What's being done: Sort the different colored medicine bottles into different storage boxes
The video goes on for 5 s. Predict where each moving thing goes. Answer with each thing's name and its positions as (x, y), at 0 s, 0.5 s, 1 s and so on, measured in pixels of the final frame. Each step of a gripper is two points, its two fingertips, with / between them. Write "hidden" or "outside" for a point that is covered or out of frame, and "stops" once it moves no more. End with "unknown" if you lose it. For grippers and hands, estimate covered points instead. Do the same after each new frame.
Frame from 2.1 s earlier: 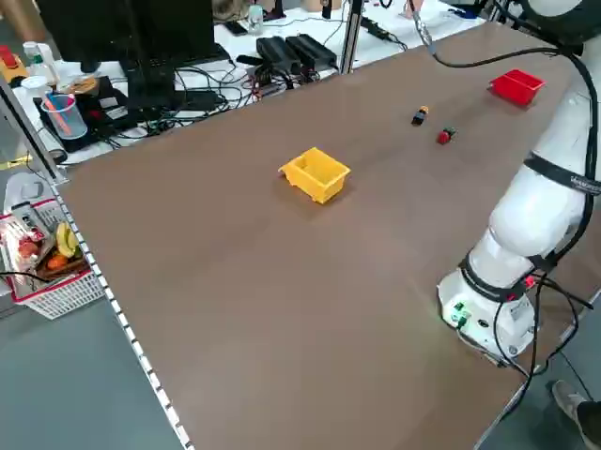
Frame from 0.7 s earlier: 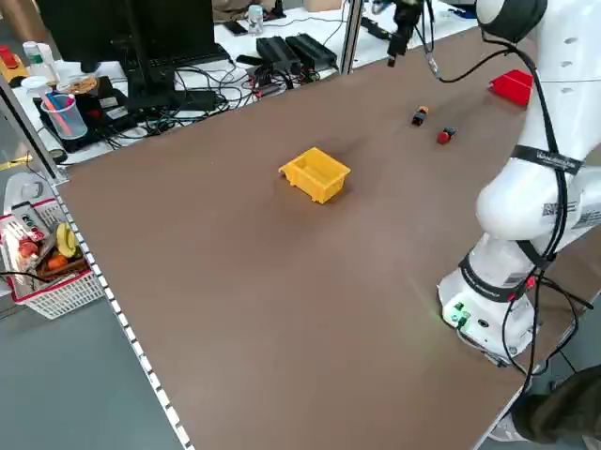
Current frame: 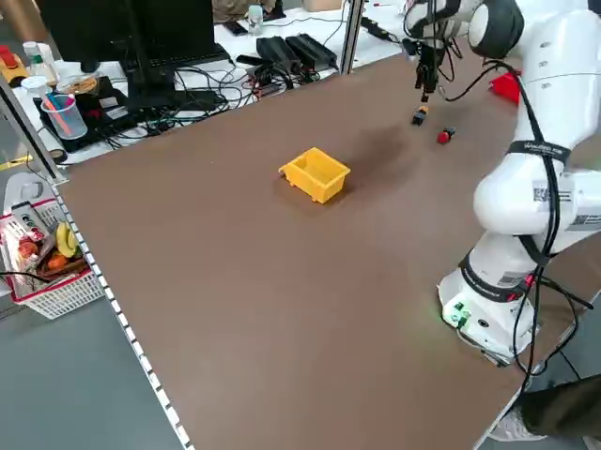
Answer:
small dark bottle with orange-yellow cap: (420, 115) (420, 115) (420, 115) (420, 115) (399, 118) (364, 125) (339, 138) (327, 160) (317, 178) stops
left gripper: (418, 88)/(424, 101) (411, 104)/(429, 112) (413, 109)/(427, 115) (414, 113)/(424, 117) (394, 119)/(401, 123) (360, 124)/(364, 130) (336, 132)/(339, 140) (328, 145)/(332, 154) (321, 145)/(326, 155) (322, 99)/(324, 107) (328, 59)/(330, 67)
right gripper: outside outside outside outside outside outside (456, 74)/(483, 83) (446, 98)/(473, 108) (439, 120)/(465, 130) (439, 129)/(464, 138) (443, 132)/(463, 140)

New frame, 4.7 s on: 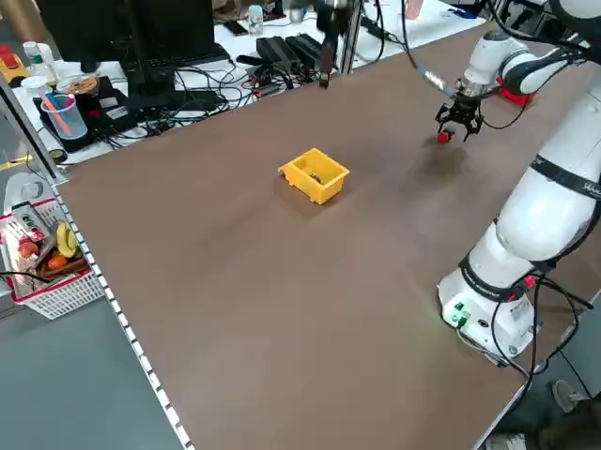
small dark bottle with red cap: (446, 136) (452, 134) (462, 127) (492, 96) (522, 65) (530, 59) (532, 60) (534, 60) hidden hidden hidden
left gripper: (322, 81)/(324, 88) (333, 45)/(334, 52) (341, 16)/(343, 23) (342, 13)/(344, 19) stops
right gripper: (439, 132)/(464, 142) (445, 131)/(463, 138) (457, 124)/(467, 130) (488, 94)/(493, 101) (519, 63)/(518, 71) (527, 57)/(525, 66) (529, 58)/(527, 66) (532, 59)/(529, 67) (536, 60)/(528, 70) (539, 62)/(527, 73) (542, 64)/(527, 75)

